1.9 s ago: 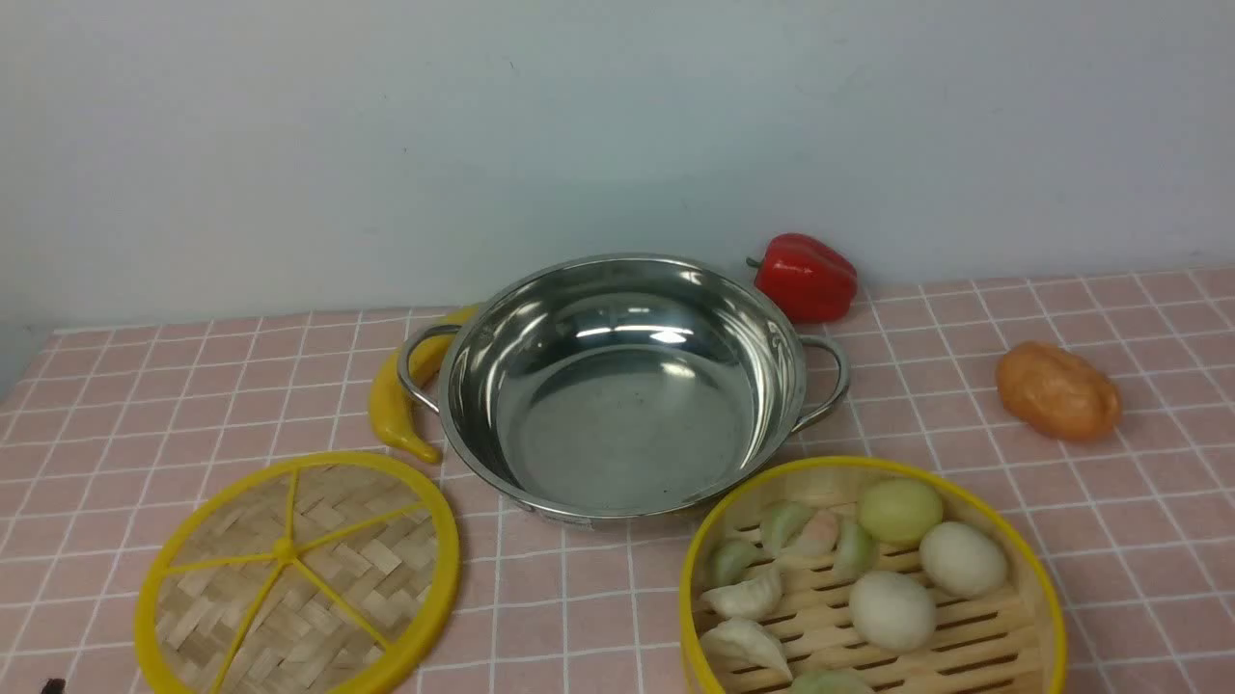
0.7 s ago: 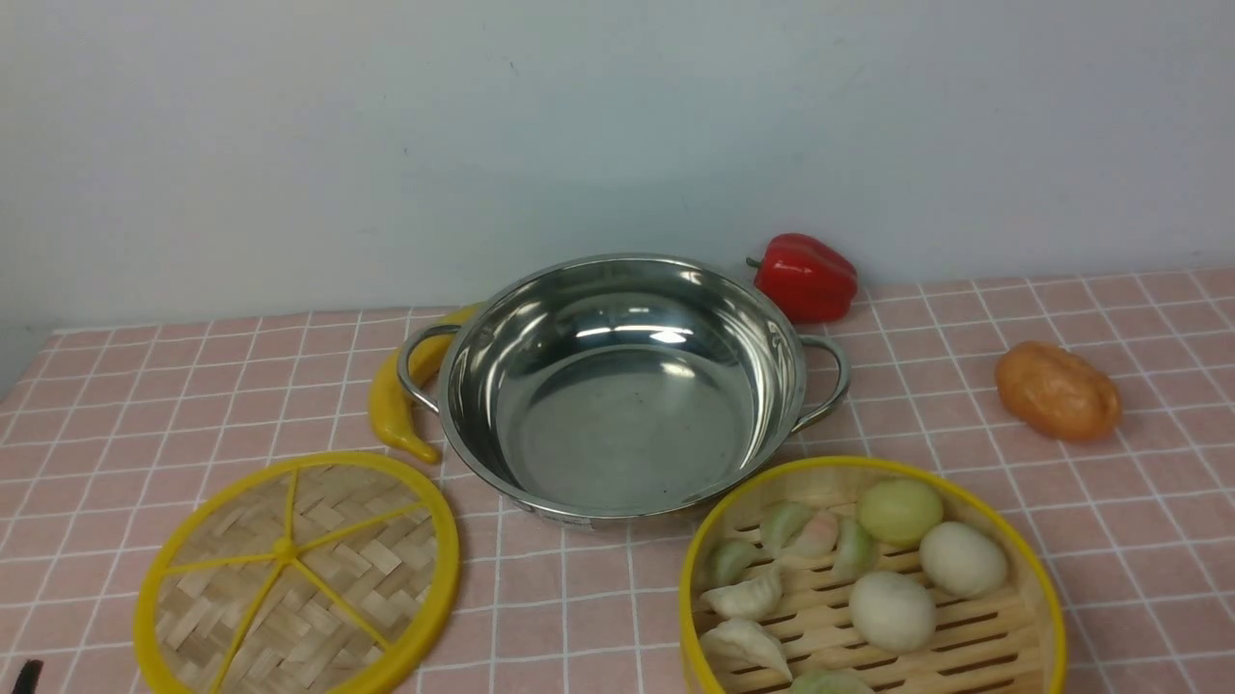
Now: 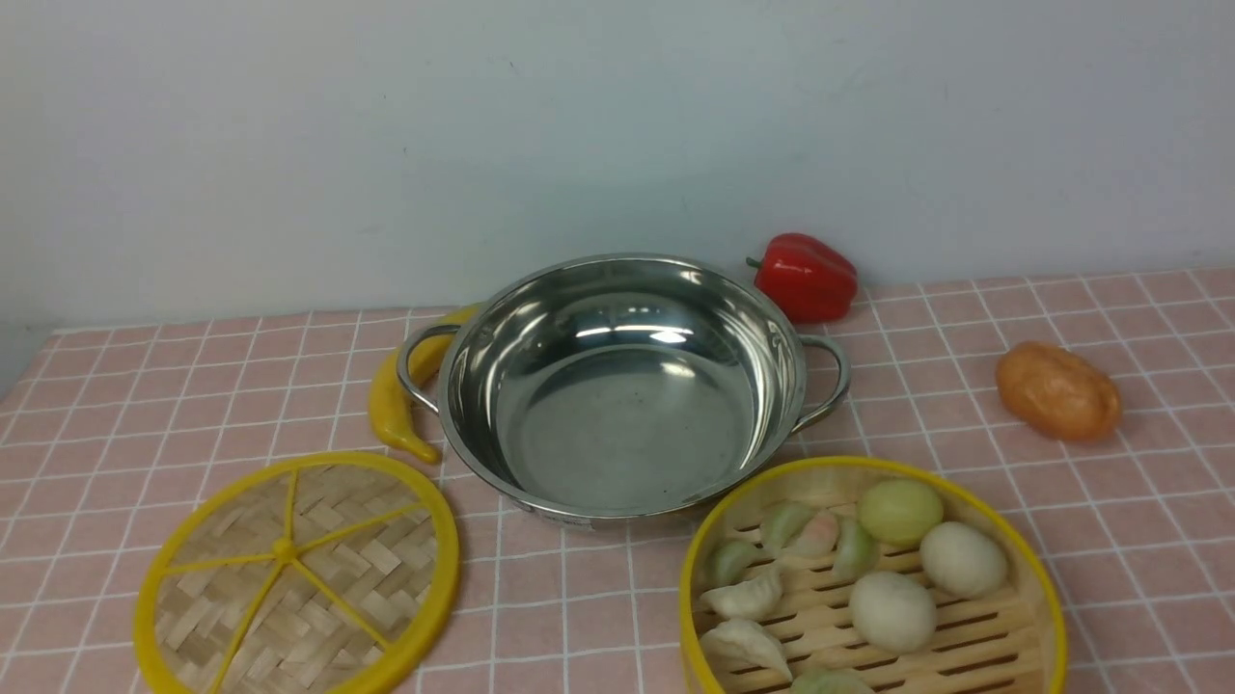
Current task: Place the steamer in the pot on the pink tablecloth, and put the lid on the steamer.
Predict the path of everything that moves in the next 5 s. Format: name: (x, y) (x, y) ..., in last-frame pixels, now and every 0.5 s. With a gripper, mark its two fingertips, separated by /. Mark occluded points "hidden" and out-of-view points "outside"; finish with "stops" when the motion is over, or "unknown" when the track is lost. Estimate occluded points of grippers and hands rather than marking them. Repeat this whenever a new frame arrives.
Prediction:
bamboo steamer with dumplings and eggs: (872, 615) (872, 615) (872, 615) (872, 615) (873, 615) (903, 629) (960, 596) (866, 436) (663, 329) (614, 362) (621, 389)
robot's left gripper: outside outside outside outside outside outside outside outside outside/(165, 692) (115, 681)/(168, 670) (123, 608)/(174, 598)
robot's right gripper: outside outside outside (1105, 570)/(1147, 572) (1042, 609)/(1084, 606) (1041, 612)/(1052, 610) (1130, 617)/(1143, 614) (1053, 273)/(1066, 271) (760, 270)/(769, 267) (739, 315)/(748, 312) (729, 332)/(746, 327)

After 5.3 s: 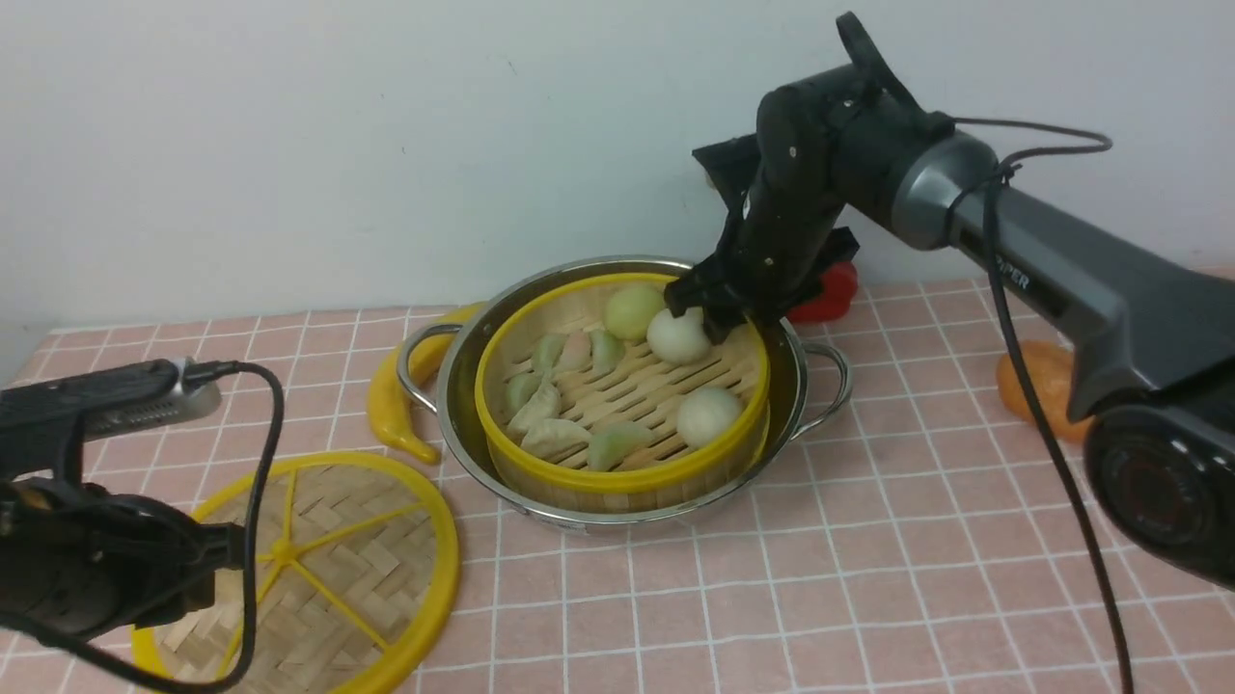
woven bamboo lid with yellow rim: (297, 582) (297, 582) (297, 582) (297, 582) (381, 496) (466, 410) (550, 324) (593, 317) (602, 325) (589, 343) (598, 366)
robot's left gripper: (159, 594)/(206, 586) (236, 473)/(278, 469) (241, 517)/(282, 515) (268, 546)/(307, 543) (276, 550)/(297, 548) (132, 411)/(158, 412) (530, 266)/(550, 271) (612, 278)/(631, 282) (562, 191)/(584, 195) (573, 288)/(593, 293) (587, 307)/(605, 313)
robot's right gripper: (713, 333)/(761, 318) outside outside outside outside outside outside outside outside outside outside

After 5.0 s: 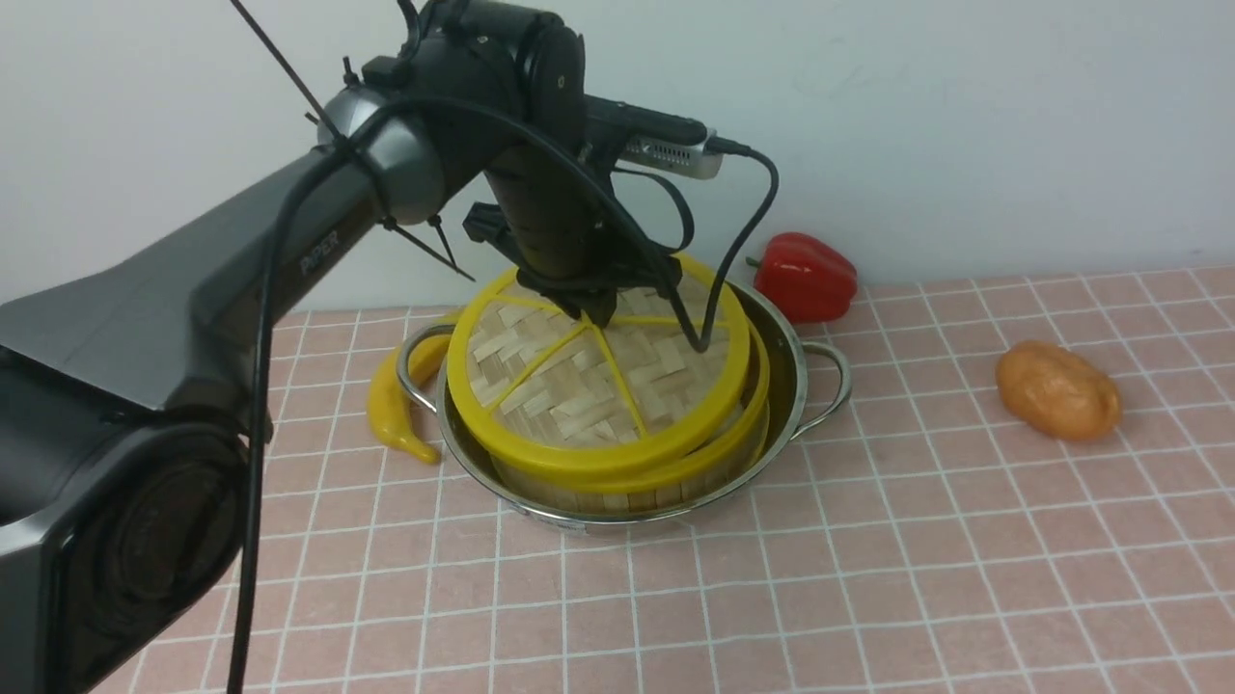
woven bamboo lid with yellow rim: (598, 366) (610, 372) (619, 376) stops
robot's left gripper: (587, 307)/(605, 313) (610, 323)/(628, 328) (606, 321)/(623, 327) (605, 320)/(623, 325) (605, 316)/(623, 322) (617, 312)/(635, 319) (613, 313)/(631, 320) (613, 320)/(630, 327) (549, 205)/(615, 236) (408, 133)/(424, 139) (257, 500)/(257, 500)

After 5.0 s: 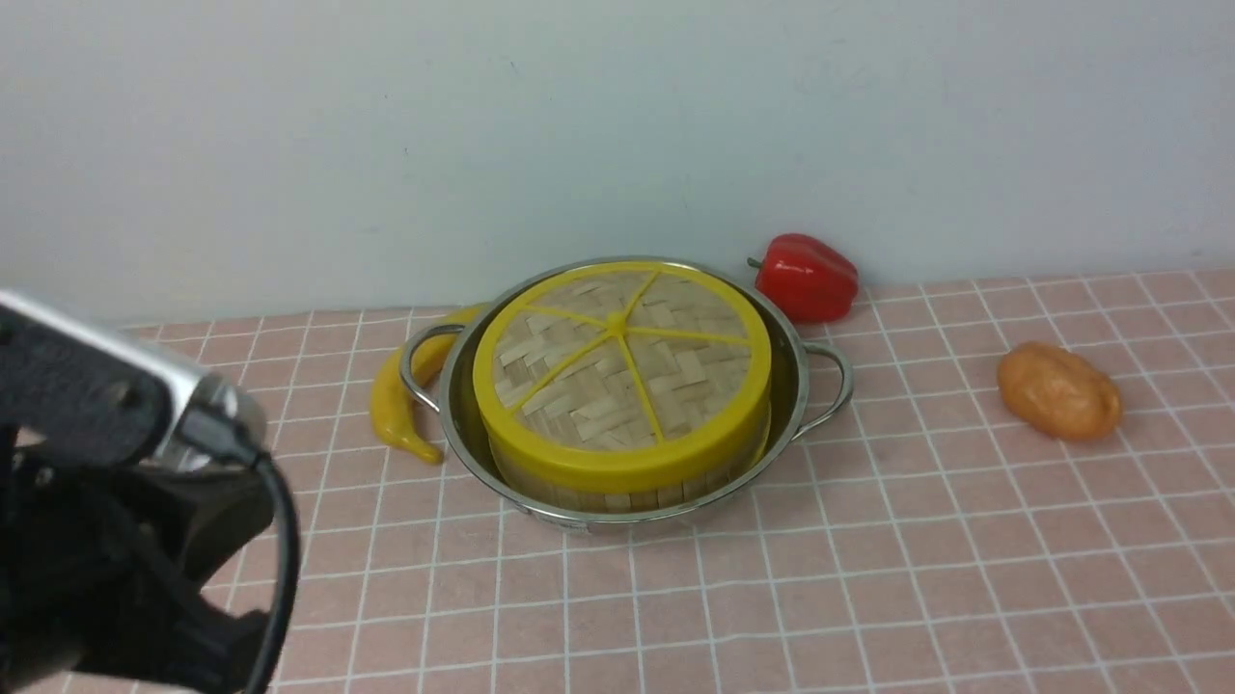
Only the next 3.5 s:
robot's left gripper: (257, 500)/(257, 500) (204, 531)/(206, 532) outside/(2, 586) (4, 691)/(23, 690) (1, 691)/(26, 690) stops

